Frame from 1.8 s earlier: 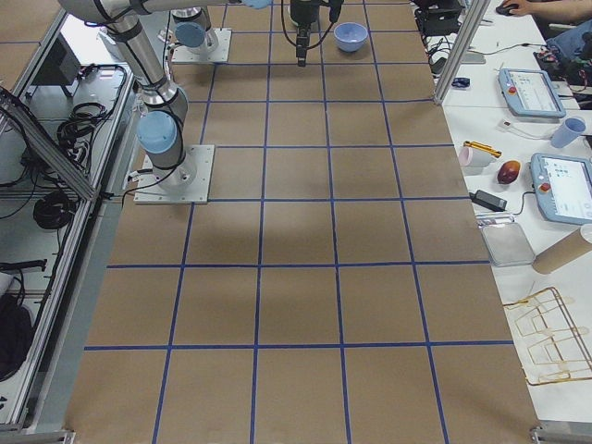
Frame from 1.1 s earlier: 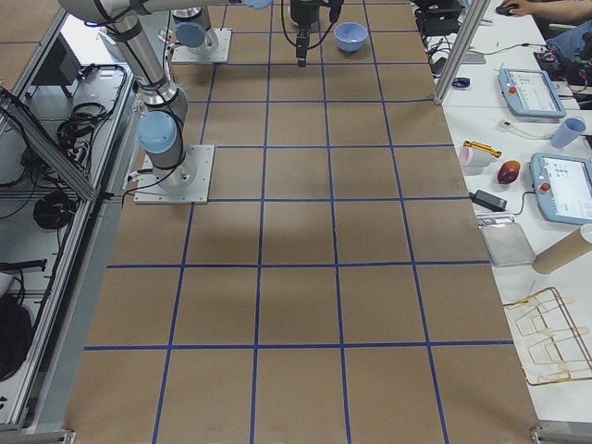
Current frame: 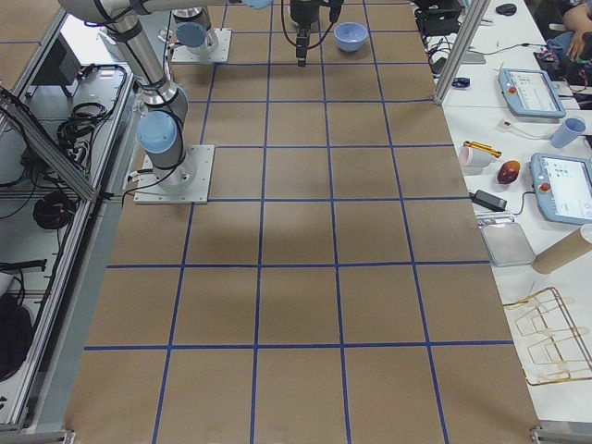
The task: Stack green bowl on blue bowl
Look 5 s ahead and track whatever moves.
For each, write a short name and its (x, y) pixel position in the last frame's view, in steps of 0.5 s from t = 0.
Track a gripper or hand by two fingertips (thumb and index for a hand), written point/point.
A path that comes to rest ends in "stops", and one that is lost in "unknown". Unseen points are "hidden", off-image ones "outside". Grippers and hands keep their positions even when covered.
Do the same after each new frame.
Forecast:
human hand: (568, 52)/(573, 59) (575, 46)/(579, 53) (581, 40)/(585, 47) stops
robot's left gripper: outside outside outside outside outside outside/(304, 6) (303, 5)/(303, 13) (301, 9)/(300, 16) (299, 10)/(298, 17) (299, 12)/(298, 18) (299, 16)/(299, 17)

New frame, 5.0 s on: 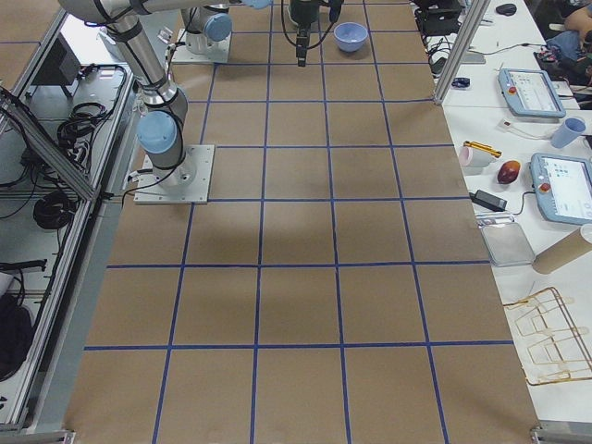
robot's left gripper: (299, 16)/(299, 17) (300, 15)/(299, 16) (300, 14)/(300, 15) (303, 8)/(303, 8) outside outside outside (344, 4)/(344, 5) (349, 13)/(350, 14) (345, 19)/(345, 19) (344, 20)/(344, 20)

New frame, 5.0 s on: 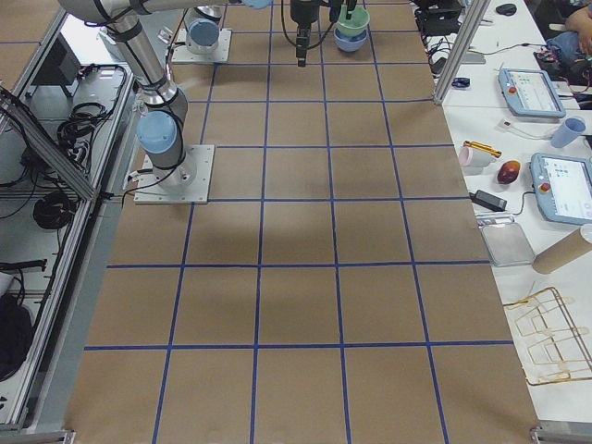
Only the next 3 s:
human hand: (581, 46)/(586, 53) (581, 46)/(586, 53) (581, 46)/(586, 53) (581, 43)/(586, 48) (582, 39)/(587, 42) stops
robot's left gripper: (344, 20)/(344, 20) (343, 15)/(346, 19) outside/(346, 1) outside outside outside outside

